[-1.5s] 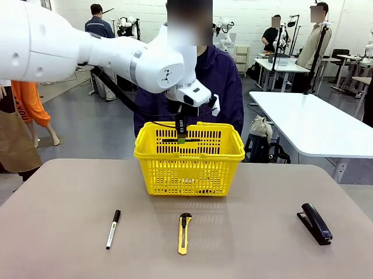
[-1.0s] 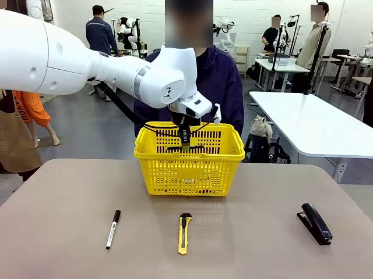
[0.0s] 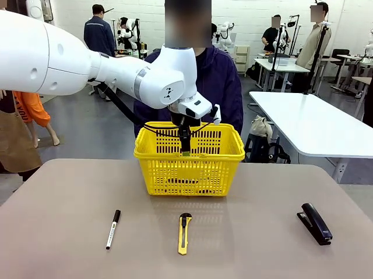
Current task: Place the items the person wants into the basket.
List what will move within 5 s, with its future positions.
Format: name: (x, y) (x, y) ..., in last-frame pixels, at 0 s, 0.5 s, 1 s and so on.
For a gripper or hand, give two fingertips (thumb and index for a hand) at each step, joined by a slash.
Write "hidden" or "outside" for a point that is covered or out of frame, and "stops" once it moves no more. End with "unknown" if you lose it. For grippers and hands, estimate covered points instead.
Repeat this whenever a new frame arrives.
robot's left gripper: (186, 155)/(185, 138) (186, 154)/(185, 137) (171, 135)/(170, 117) (99, 142)/(101, 119) (70, 155)/(72, 131) (69, 159)/(70, 136) (68, 158)/(70, 135) (25, 146)/(30, 128) outside outside outside

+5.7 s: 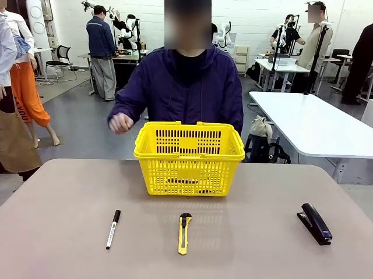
person's hand: (130, 127)/(126, 131) (111, 145)/(104, 153) (119, 178)/(113, 196) (117, 177)/(110, 195) (118, 177)/(112, 195) (120, 176)/(113, 194) (121, 173)/(114, 191) (122, 171)/(114, 188) (123, 169)/(115, 184) (123, 166)/(115, 177) (123, 162)/(116, 169)
robot's left gripper: outside outside outside (31, 151)/(31, 138) (83, 204)/(67, 183) (100, 202)/(75, 190) (102, 205)/(78, 191) (104, 207)/(79, 193) (123, 224)/(94, 217) (129, 236)/(100, 233) (124, 241)/(94, 240)

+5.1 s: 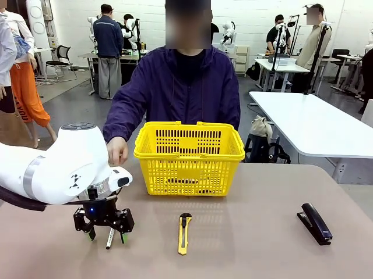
white marker with black cap: (113, 230) (113, 230) (113, 230) (110, 228) (102, 220) (66, 180) (61, 152) (74, 149) (136, 130) (186, 116) (191, 119)
person's hand: (123, 162)/(116, 167) (131, 156)/(126, 159) outside outside outside outside outside outside outside outside outside
robot's left gripper: (124, 241)/(95, 239) (118, 243)/(100, 241) (115, 242)/(103, 240) (112, 240)/(108, 240) (101, 233)/(98, 233) (56, 189)/(52, 188) (52, 163)/(48, 162) (52, 164)/(48, 163) (106, 142)/(103, 140) (181, 123)/(178, 121) (192, 128)/(190, 126)

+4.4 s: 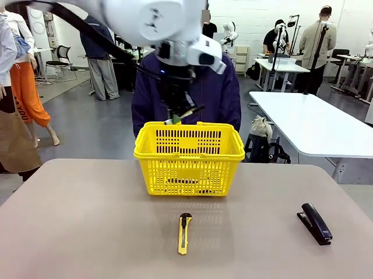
white marker with black cap: (185, 115) (190, 119) (196, 122) (199, 128) (189, 142) (187, 161) (184, 181) stops
robot's left gripper: (173, 121)/(171, 119) (192, 129)/(190, 127) (193, 130)/(190, 128) (189, 133)/(187, 131) (182, 146)/(180, 145) (176, 161)/(174, 159) (180, 161)/(173, 155) (185, 161)/(172, 149) (186, 160)/(172, 148) (187, 158)/(171, 144) (188, 149)/(171, 136)

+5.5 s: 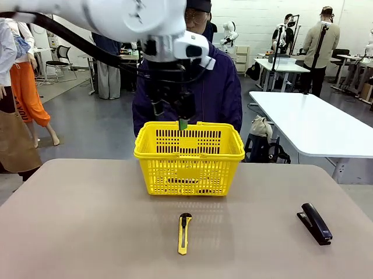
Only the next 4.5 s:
robot's left gripper: (182, 128)/(161, 115) (142, 148)/(121, 133) (137, 152)/(116, 137) (137, 152)/(117, 136) (123, 137)/(104, 126) (18, 99)/(17, 100) outside outside outside outside

